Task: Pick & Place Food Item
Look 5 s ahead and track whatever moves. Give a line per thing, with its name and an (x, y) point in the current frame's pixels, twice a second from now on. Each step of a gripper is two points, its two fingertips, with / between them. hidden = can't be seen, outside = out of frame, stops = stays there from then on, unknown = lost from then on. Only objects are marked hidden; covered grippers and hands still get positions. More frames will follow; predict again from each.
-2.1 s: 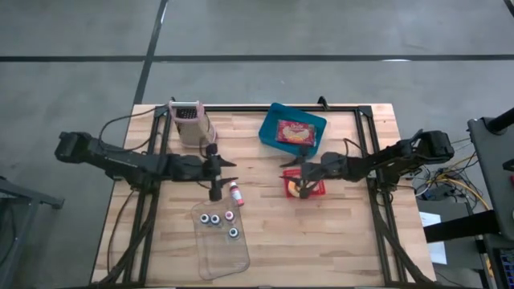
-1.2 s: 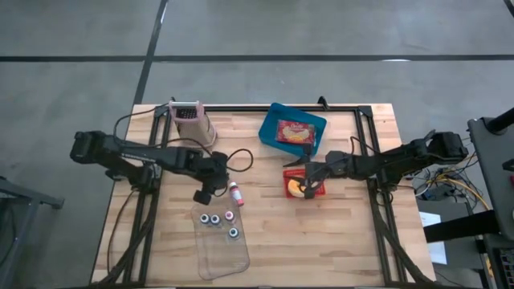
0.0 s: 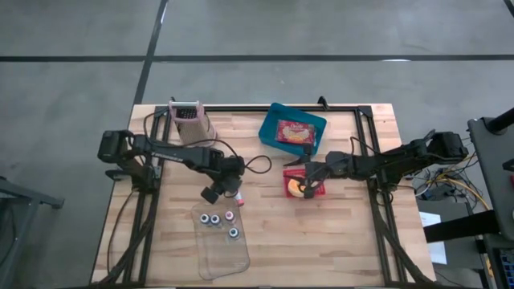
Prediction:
pink food coloring bottle: (237, 193) (237, 193) (237, 193) (238, 194) (238, 188) (240, 177) (241, 166) (241, 166) (240, 163) (239, 159) (239, 158)
clear plastic tray: (220, 238) (222, 240) (223, 240) (226, 241) (225, 238) (221, 233) (217, 227) stops
dark food coloring bottle: (206, 219) (207, 221) (208, 222) (209, 224) (211, 219) (215, 210) (218, 201) (213, 201) stops
dark food coloring bottle: (216, 220) (218, 221) (218, 222) (219, 223) (222, 219) (225, 212) (227, 204) (222, 204) stops
red food coloring bottle: (230, 217) (231, 217) (232, 218) (233, 218) (234, 215) (235, 210) (236, 205) (231, 206) stops
dark food coloring bottle: (234, 233) (236, 233) (237, 234) (239, 234) (240, 230) (239, 222) (239, 214) stops
robot's left gripper: (232, 182)/(226, 189) (236, 186)/(230, 192) (237, 189)/(230, 195) (239, 192)/(232, 198) (235, 194)/(228, 201) (235, 192)/(232, 195) (237, 167)/(236, 170) (238, 167)/(237, 170) (239, 165)/(239, 166) (240, 155)/(240, 155) (238, 158)/(238, 159)

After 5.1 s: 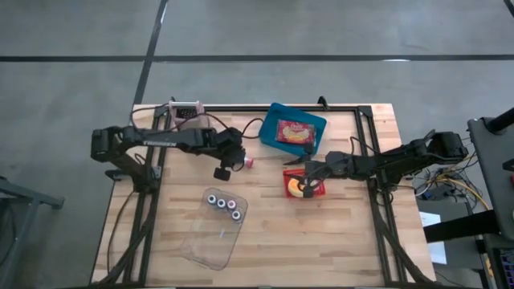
robot's left gripper: (240, 158)/(239, 161) (243, 156)/(241, 165) (244, 158)/(241, 166) (242, 156)/(239, 165) (240, 159)/(237, 164) (241, 157)/(240, 160) (245, 147)/(245, 149) (250, 151)/(250, 154) (250, 159)/(249, 162) (253, 159)/(252, 162) (254, 160)/(254, 163)
robot's right gripper: (283, 174)/(283, 165) (283, 174)/(283, 166) (283, 175)/(284, 166) (283, 175)/(284, 166) (283, 173)/(284, 165) (283, 174)/(284, 165) (282, 174)/(283, 164) (273, 176)/(274, 162) (262, 173)/(265, 158) stops

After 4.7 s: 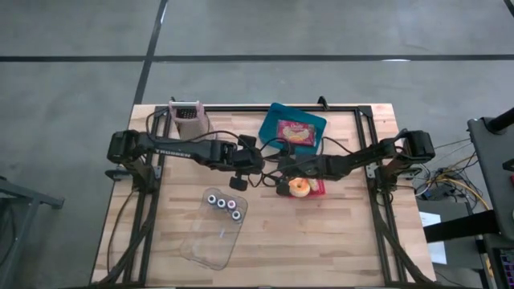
pink food coloring bottle: hidden hidden hidden hidden hidden hidden hidden hidden (241, 161) (235, 157) (232, 156)
robot's left gripper: (253, 160)/(253, 162) (255, 161)/(254, 163) (256, 161)/(255, 164) (257, 161)/(257, 164) (258, 161)/(257, 163) (259, 159)/(258, 164) (258, 157)/(257, 163) (237, 137)/(238, 145) (218, 145)/(220, 153) (211, 151)/(212, 159) (223, 148)/(224, 157)
robot's right gripper: (262, 173)/(264, 159) (261, 173)/(264, 158) (261, 170)/(263, 158) (261, 170)/(263, 159) (262, 168)/(263, 161) (262, 168)/(263, 161) (261, 167)/(263, 161) (265, 158)/(267, 151) (250, 167)/(250, 159) (244, 163)/(244, 155) (244, 162)/(244, 154)

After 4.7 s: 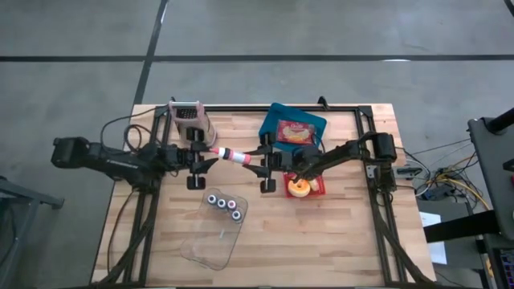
pink food coloring bottle: (232, 156) (232, 156) (232, 156) (233, 157) (234, 157) (235, 157) (227, 154) (215, 166) (205, 188) (206, 211) (205, 217)
robot's left gripper: (217, 150)/(218, 159) (225, 149)/(225, 159) (228, 150)/(228, 163) (230, 151)/(229, 161) (230, 151)/(230, 160) (231, 153)/(231, 161) (228, 148)/(229, 155) (219, 160)/(218, 167) (211, 183)/(210, 190) (211, 207)/(209, 214) (208, 215)/(206, 222)
robot's right gripper: (244, 162)/(244, 154) (244, 162)/(244, 154) (243, 162)/(243, 154) (243, 163)/(243, 154) (242, 163)/(243, 153) (241, 167)/(241, 150) (239, 175)/(238, 160) (256, 177)/(254, 163) (268, 177)/(267, 163) (276, 181)/(276, 166) (277, 184)/(277, 170)

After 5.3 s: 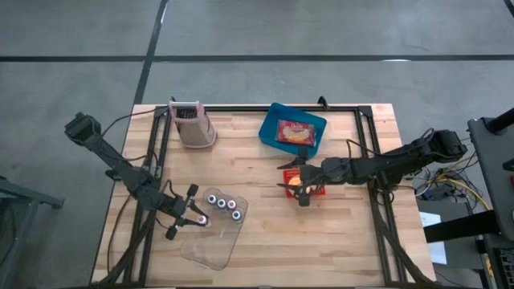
robot's left gripper: (208, 219)/(205, 225) (214, 222)/(211, 228) (217, 224)/(214, 230) (216, 225)/(213, 231) (218, 223)/(213, 234) (218, 222)/(213, 233) (213, 212)/(208, 225) (206, 192)/(203, 205) (201, 174)/(202, 187) (192, 186)/(188, 199) (190, 187)/(185, 200)
robot's right gripper: (277, 184)/(277, 169) (277, 183)/(277, 169) (277, 184)/(277, 169) (277, 184)/(277, 170) (277, 184)/(277, 170) (276, 183)/(277, 169) (278, 179)/(279, 165) (283, 179)/(284, 164) (291, 156)/(296, 143) (301, 168)/(303, 154) (334, 176)/(331, 162)

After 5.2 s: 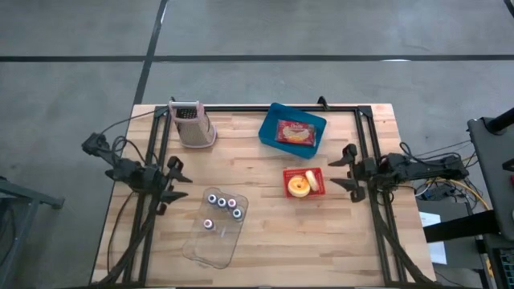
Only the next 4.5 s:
robot's left gripper: (192, 183)/(187, 195) (197, 168)/(196, 180) (201, 162)/(200, 173) (202, 162)/(201, 174) (201, 155)/(202, 166) (201, 155)/(202, 166) (201, 154)/(202, 165) (201, 157)/(202, 168) stops
robot's right gripper: (330, 179)/(328, 166) (326, 162)/(328, 150) (325, 155)/(328, 143) (325, 160)/(327, 148) (325, 161)/(327, 149) (325, 161)/(327, 149) (324, 154)/(328, 143) (323, 161)/(326, 149) (323, 165)/(324, 153) (323, 165)/(324, 153)

